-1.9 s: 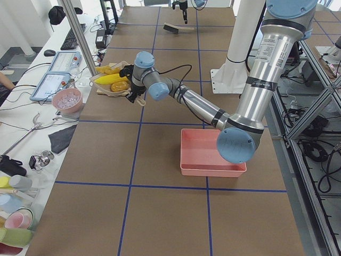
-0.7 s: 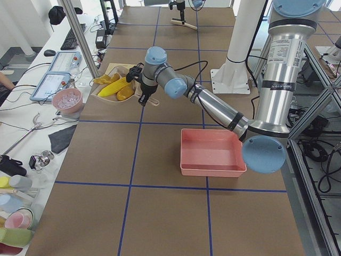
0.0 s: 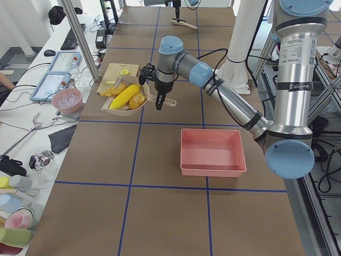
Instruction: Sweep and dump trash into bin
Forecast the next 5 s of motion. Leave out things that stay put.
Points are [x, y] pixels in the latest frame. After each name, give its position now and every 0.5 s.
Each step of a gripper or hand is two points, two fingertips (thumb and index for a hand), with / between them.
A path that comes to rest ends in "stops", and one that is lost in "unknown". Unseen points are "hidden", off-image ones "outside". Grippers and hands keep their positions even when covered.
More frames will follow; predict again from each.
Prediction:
beige dustpan: [129, 96] [141, 102] [152, 108] [162, 115] [165, 127] [170, 136] [178, 138] [186, 140] [193, 140] [200, 140] [207, 141]
yellow corn cob: [125, 97] [136, 103] [147, 109] [156, 117] [160, 129] [165, 138] [173, 141] [181, 142] [189, 142] [196, 142] [202, 142]
brown potato: [137, 101] [149, 106] [161, 112] [170, 119] [174, 131] [179, 141] [187, 143] [194, 145] [202, 146] [209, 147] [215, 147]
yellow ginger root: [113, 90] [123, 97] [133, 104] [142, 112] [146, 123] [151, 132] [160, 133] [168, 134] [176, 134] [184, 134] [191, 133]
robot's left gripper: [158, 109]/[160, 105] [174, 113]/[174, 108] [189, 116]/[188, 111] [194, 123]/[194, 118] [197, 138]/[197, 132] [201, 147]/[201, 141] [210, 151]/[210, 145] [216, 151]/[216, 145] [224, 152]/[225, 147] [233, 155]/[234, 149] [238, 157]/[240, 151]
robot's right gripper: [179, 24]/[179, 19] [174, 14]/[174, 9] [175, 9]/[176, 5] stops

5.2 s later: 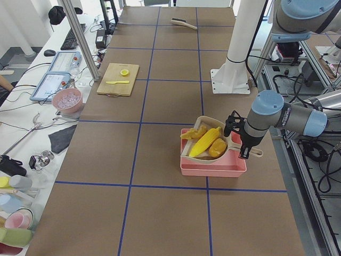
beige dustpan: [209, 141] [215, 142] [219, 145] [224, 150] [228, 154] [227, 156] [226, 157] [224, 158] [223, 159] [221, 158] [218, 157]
yellow corn cob: [205, 142] [210, 144] [215, 146] [219, 151] [223, 156] [222, 157] [220, 158] [219, 159] [217, 160] [215, 159] [212, 158]
brown potato: [217, 148] [222, 150] [227, 153] [231, 158] [235, 163] [235, 164] [233, 165] [231, 166] [229, 167] [227, 167] [224, 166]
yellow ginger root: [194, 133] [199, 135] [205, 137] [209, 141] [213, 145] [212, 146] [211, 147] [210, 148] [208, 149] [206, 148] [203, 147]
robot's left gripper: [241, 158]/[242, 152] [245, 161]/[247, 155] [251, 164]/[253, 158] [257, 170]/[260, 164] [260, 175]/[262, 170] [258, 179]/[261, 174] [257, 181]/[260, 176] [254, 181]/[257, 175] [252, 181]/[255, 176] [250, 181]/[253, 176] [246, 179]/[248, 174]

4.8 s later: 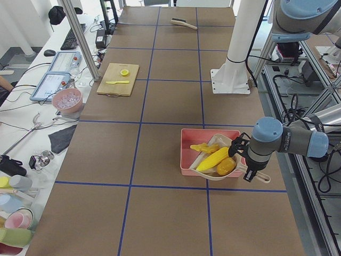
beige dustpan: [220, 158] [215, 156] [218, 158] [223, 162] [224, 160] [224, 160] [224, 160] stops
yellow corn cob: [214, 159] [209, 157] [212, 160] [216, 163] [214, 159] [213, 157] [212, 156] [213, 154] [215, 152] [216, 150] [213, 148]
yellow ginger root: [205, 148] [200, 146] [204, 149] [208, 152] [206, 150] [201, 153] [196, 157] [193, 159] stops
robot's left gripper: [248, 180]/[251, 175] [243, 178]/[246, 172] [246, 179]/[249, 174] [253, 181]/[256, 176] [254, 179]/[256, 174] [255, 178]/[257, 173] [257, 179]/[259, 173] [254, 178]/[257, 172] [253, 180]/[257, 175] [255, 184]/[260, 179] [255, 186]/[260, 182]

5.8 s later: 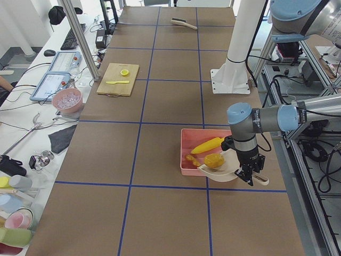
beige dustpan: [226, 163] [225, 162] [223, 162] [223, 162] [224, 163] [226, 162] [227, 161] [228, 159] [228, 157] [231, 155] [233, 153]
brown potato: [214, 161] [212, 160] [210, 159] [210, 159] [207, 157] [199, 152] [195, 150] [197, 152] stops
human hand: outside outside outside outside [33, 55]/[35, 52] [44, 56]/[48, 51] [50, 56]/[54, 52] stops
robot's left gripper: [251, 185]/[256, 181] [250, 184]/[255, 180] [246, 180]/[251, 175] [244, 177]/[249, 173] [247, 177]/[252, 173] [251, 176]/[256, 171] [252, 175]/[257, 170] [253, 173]/[258, 168] [255, 170]/[259, 165] [256, 165]/[260, 160] [261, 161]/[265, 156]

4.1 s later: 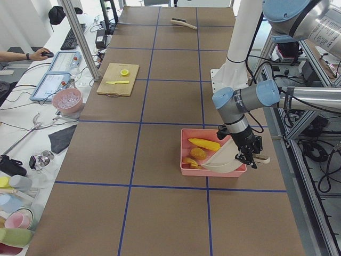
beige dustpan: [229, 157] [231, 155] [234, 153] [224, 153] [209, 153] [184, 149] [159, 144] [136, 138] [124, 122] [130, 108] [135, 94]
robot's left gripper: [255, 168]/[259, 163] [257, 164]/[261, 159] [263, 161]/[267, 156] [259, 162]/[262, 157] [241, 161]/[243, 156] [220, 160]/[221, 155] [195, 158]/[196, 153] [166, 147]/[168, 142] [152, 133]/[155, 128] [152, 119]/[156, 115] [153, 108]/[158, 106]

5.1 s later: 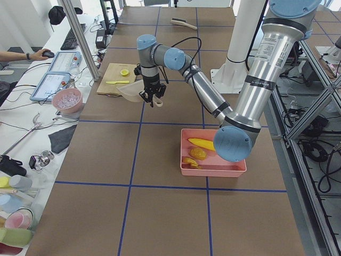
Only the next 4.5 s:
beige dustpan: [136, 91] [156, 82] [167, 84] [174, 86] [176, 88] [179, 90] [181, 91] stops
human hand: [47, 58]/[51, 52] [47, 58]/[51, 52] [38, 55]/[43, 49] outside outside outside outside outside outside outside
robot's left gripper: [153, 106]/[158, 104] [161, 99]/[166, 98] [170, 100]/[175, 100] [180, 102]/[184, 101] [181, 105]/[186, 104] [182, 106]/[186, 105] [180, 103]/[188, 103] [174, 102]/[188, 101] [161, 104]/[175, 101] [141, 113]/[154, 106]

